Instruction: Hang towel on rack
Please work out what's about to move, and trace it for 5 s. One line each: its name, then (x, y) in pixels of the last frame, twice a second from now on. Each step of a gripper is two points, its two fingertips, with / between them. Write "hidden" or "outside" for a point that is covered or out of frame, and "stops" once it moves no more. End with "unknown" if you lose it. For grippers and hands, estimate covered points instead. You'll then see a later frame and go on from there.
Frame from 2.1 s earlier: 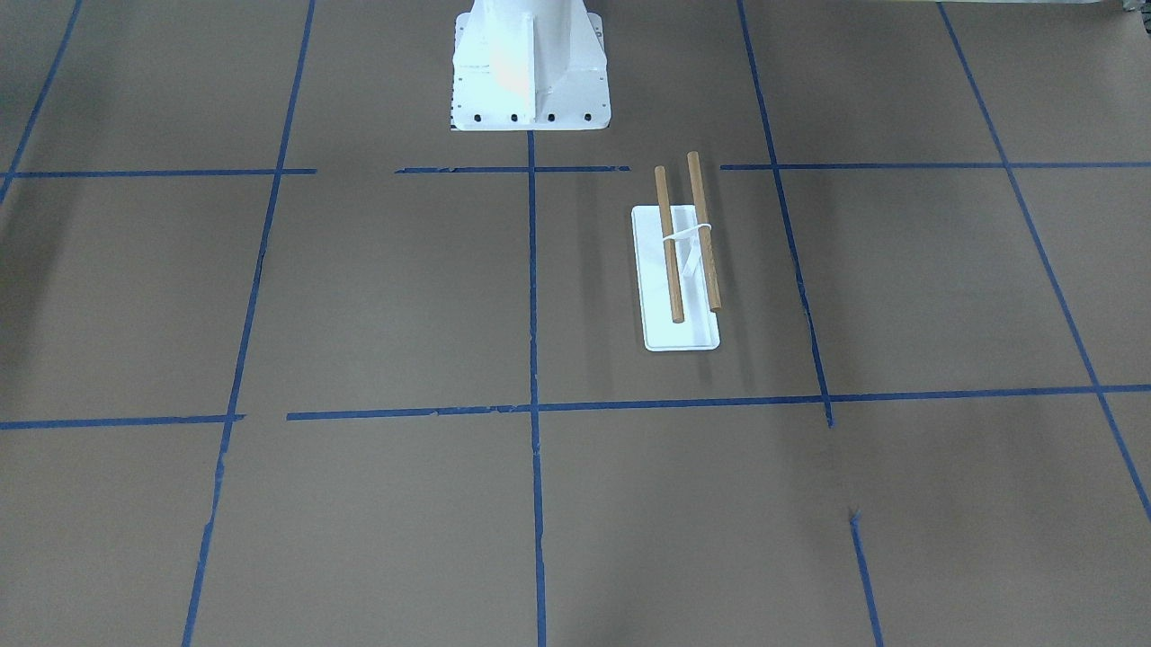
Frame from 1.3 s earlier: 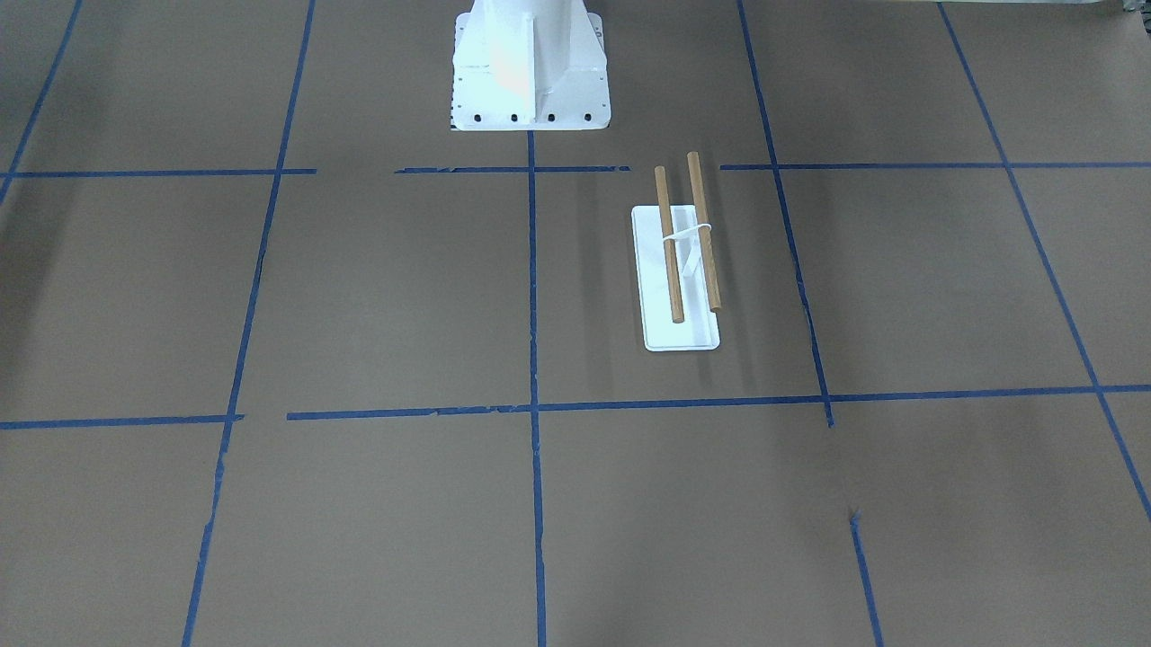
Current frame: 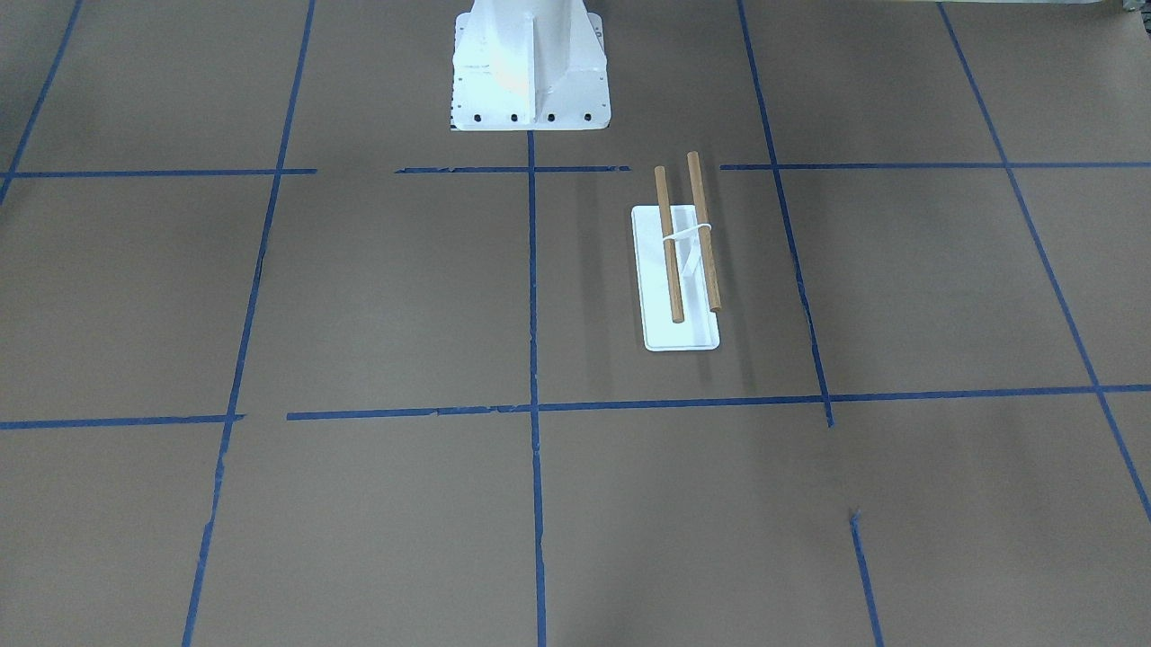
purple towel: hidden hidden hidden hidden hidden (153, 367) (349, 320) (425, 276) (450, 254) (475, 233) (480, 224)
robot's left gripper: outside outside outside outside outside (1099, 290)/(1064, 267) (868, 272)/(858, 247) (679, 235)/(665, 212) (564, 195)/(535, 173) (536, 182)/(505, 158) (532, 193)/(507, 175)
robot's right gripper: outside outside outside outside outside (108, 365)/(103, 368) (354, 298)/(349, 301) (403, 259)/(398, 261) (427, 242)/(423, 245) (455, 214)/(451, 217) (454, 202)/(450, 205)

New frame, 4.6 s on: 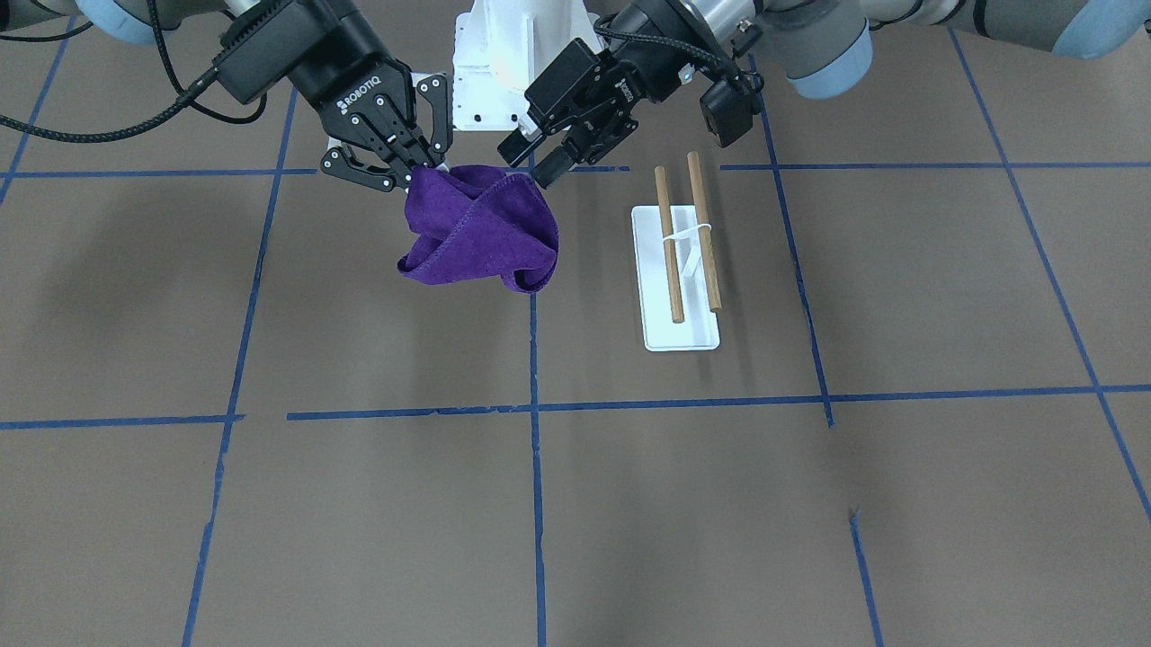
purple towel: (480, 228) (479, 223) (479, 219) (477, 215) (493, 231) (519, 256) (545, 282) (551, 291) (543, 287) (539, 282) (583, 246)
robot's left gripper: (534, 183)/(504, 160) (534, 195)/(509, 178) (538, 199)/(515, 183) (537, 202)/(516, 188) (524, 198)/(515, 192) (518, 193)/(517, 192) (521, 194)/(520, 193) (522, 195)/(521, 195) (520, 189)/(519, 188) (526, 164)/(525, 164) (554, 129)/(553, 129)
robot's right gripper: (456, 210)/(451, 213) (454, 202)/(450, 205) (453, 200)/(449, 203) (452, 195)/(448, 198) (453, 194)/(449, 197) (453, 194)/(449, 197) (467, 170)/(425, 203) (473, 144)/(395, 204) (409, 140)/(333, 197) (274, 190)/(193, 239) (164, 255)/(82, 289)

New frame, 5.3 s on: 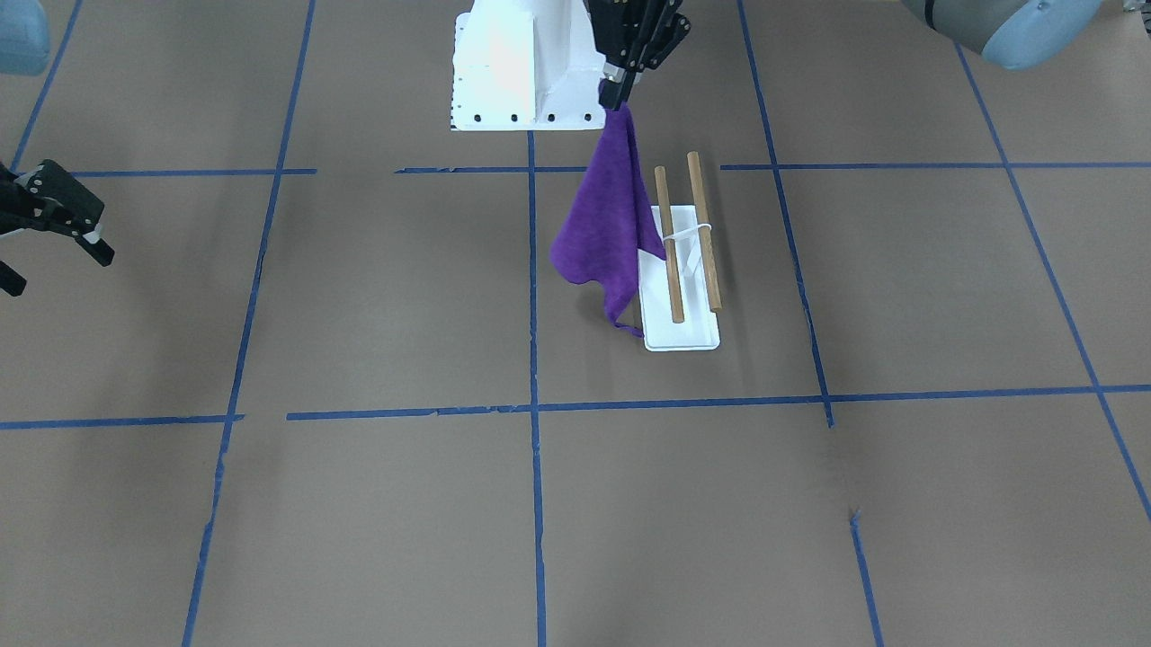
purple towel: (610, 225) (644, 232) (679, 239) (704, 248) (688, 262) (683, 262) stops
robot's left gripper: (608, 110)/(607, 110) (702, 119)/(701, 119) (792, 157)/(791, 158) (832, 202)/(831, 202) (836, 239)/(825, 246) (860, 233)/(807, 262) (915, 230)/(843, 260) (1027, 262)/(938, 279) (1120, 301)/(1033, 306) outside outside
robot's right gripper: (100, 270)/(17, 300) (72, 273)/outside (70, 275)/outside (70, 275)/outside (72, 277)/outside (68, 279)/outside (25, 273)/outside outside outside outside outside

